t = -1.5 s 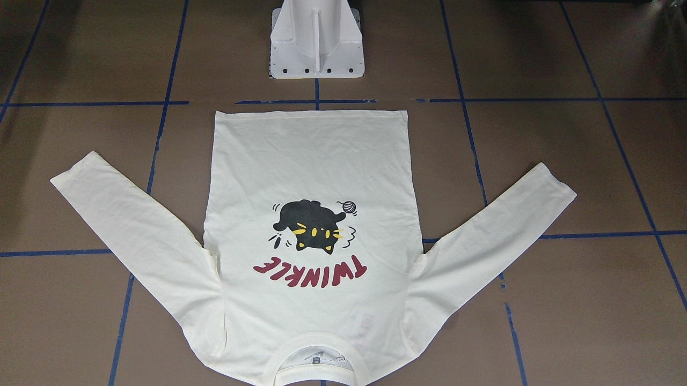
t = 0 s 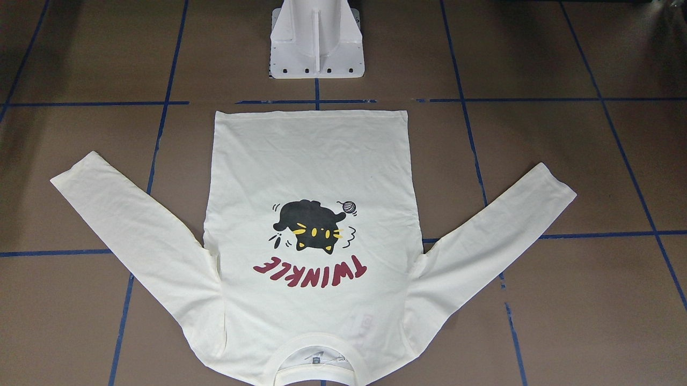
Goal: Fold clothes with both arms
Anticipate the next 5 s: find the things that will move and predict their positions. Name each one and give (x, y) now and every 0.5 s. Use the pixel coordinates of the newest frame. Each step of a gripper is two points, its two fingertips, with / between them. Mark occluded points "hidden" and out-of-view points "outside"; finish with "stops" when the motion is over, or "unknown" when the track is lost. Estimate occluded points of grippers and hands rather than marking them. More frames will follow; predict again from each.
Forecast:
white long-sleeve cat shirt: (311, 246) (311, 246) (311, 246) (311, 246) (311, 246) (311, 246) (312, 246) (312, 246) (318, 246) (329, 248) (338, 249)
robot's right gripper: outside outside (29, 194)/outside (54, 185)/(29, 188) (64, 182)/(42, 183) (65, 181)/(46, 182) (59, 183)/(56, 183) (61, 181)/(61, 181) (81, 182)/(80, 182) (149, 170)/(148, 170) (261, 194)/(260, 194)

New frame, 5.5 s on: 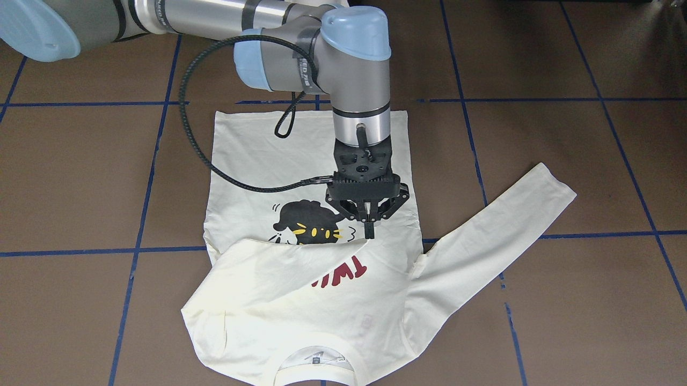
robot's left gripper: outside outside outside outside outside/(640, 172) (618, 188)/(578, 166) (579, 180)/(545, 160) (562, 178)/(532, 159) (558, 178)/(533, 163) (555, 178)/(532, 164) (543, 174)/(539, 171)
robot's right gripper: (369, 236)/(368, 236) (399, 235)/(397, 235) (432, 236)/(389, 232) (377, 261)/(323, 250) (222, 281)/(166, 279) (78, 270)/(20, 277) (30, 248)/outside (26, 237)/outside (25, 231)/outside stops

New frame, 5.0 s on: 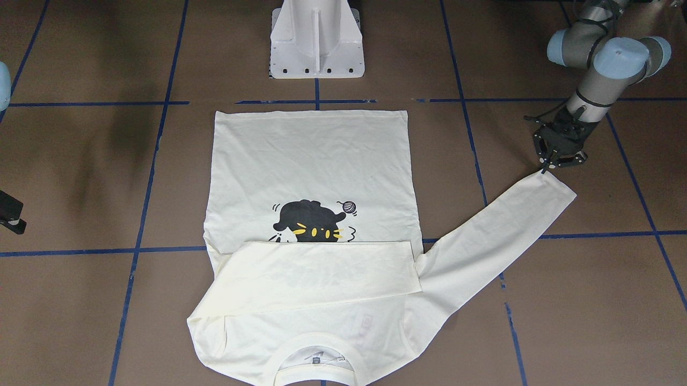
white long-sleeve cat shirt: (340, 249) (335, 250) (330, 251) (325, 252) (318, 250) (311, 249) stops
robot's left gripper: (544, 174)/(539, 171) (541, 178)/(541, 178) (530, 211)/(529, 211) (455, 224)/(454, 224) (318, 227)/(317, 227) (264, 216)/(263, 216) (247, 223)/(245, 223) (230, 210)/(211, 209) (293, 223)/(244, 206) (434, 259)/(387, 230) (559, 278)/(508, 244)
robot's right gripper: (23, 229)/outside (22, 224)/outside (20, 220)/outside (19, 220)/outside (18, 220)/outside (17, 220)/outside (17, 221)/outside (18, 221)/outside (60, 224)/(7, 235) (161, 227)/(112, 233) (244, 235)/(195, 234)

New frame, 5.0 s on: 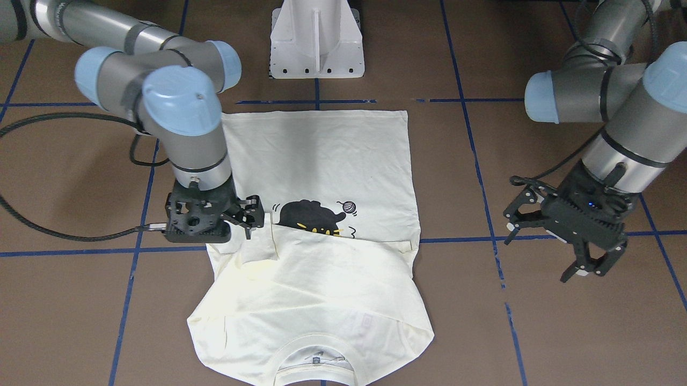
robot's left gripper: (558, 278)/(507, 244) (594, 275)/(543, 242) (595, 272)/(545, 240) (594, 272)/(545, 240) (591, 272)/(541, 241) (589, 272)/(540, 241) (588, 272)/(540, 241) (588, 272)/(540, 242) (587, 272)/(538, 242) (584, 272)/(536, 241) (570, 270)/(524, 239)
robot's right gripper: (243, 234)/(194, 234) (285, 245)/(243, 243) (288, 243)/(256, 238) (282, 243)/(256, 239) (286, 224)/(261, 223) (278, 221)/(257, 223) (270, 220)/(250, 223) (274, 216)/(255, 219) (269, 217)/(258, 218) (253, 217)/(253, 217) (221, 220)/(220, 220)

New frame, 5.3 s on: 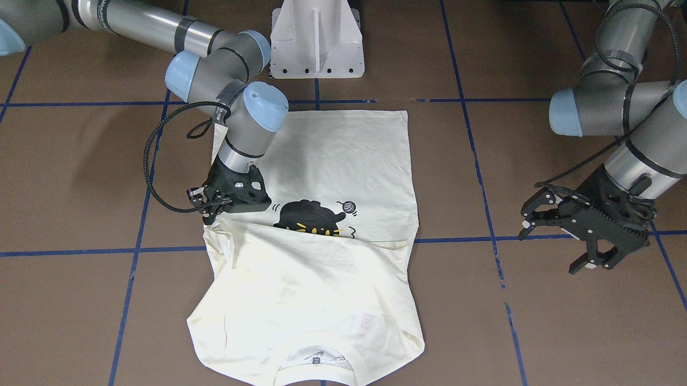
robot's left gripper: (568, 270)/(522, 239) (568, 270)/(522, 239) (554, 256)/(509, 228) (493, 199)/(456, 178) (439, 142)/(406, 129) (405, 116)/(386, 113) (408, 115)/(390, 114) (410, 117)/(393, 115) (408, 117)/(394, 116) (405, 117)/(397, 117) (402, 117)/(398, 116)
robot's right gripper: (209, 222)/(209, 222) (212, 228)/(191, 229) (230, 224)/(186, 227) (223, 176)/(181, 176) (224, 119)/(190, 118) (226, 102)/(194, 101) stops

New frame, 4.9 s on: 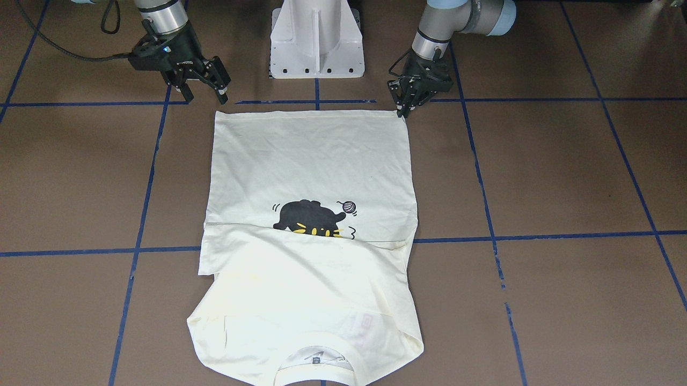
white long-sleeve cat shirt: (308, 249) (308, 249) (308, 249) (308, 249) (308, 249) (307, 235) (306, 211) (305, 187) (306, 190) (308, 199) (309, 208)
robot's left gripper: (403, 117)/(398, 117) (398, 115)/(397, 115) (396, 114)/(396, 114) (395, 114)/(394, 114) (396, 116)/(395, 116) (396, 117)/(396, 117) (393, 105)/(393, 105) (405, 27)/(405, 27) (407, 33)/(406, 33) (416, 117)/(415, 117) (421, 187)/(421, 187)
robot's right gripper: (225, 104)/(194, 102) (225, 105)/(193, 103) (224, 106)/(194, 104) (224, 116)/(202, 112) (224, 118)/(210, 115) (219, 117)/(218, 116) (215, 107)/(215, 107) (199, 38)/(199, 38) (198, 29)/(198, 29) (195, 96)/(195, 96) (190, 155)/(190, 155)

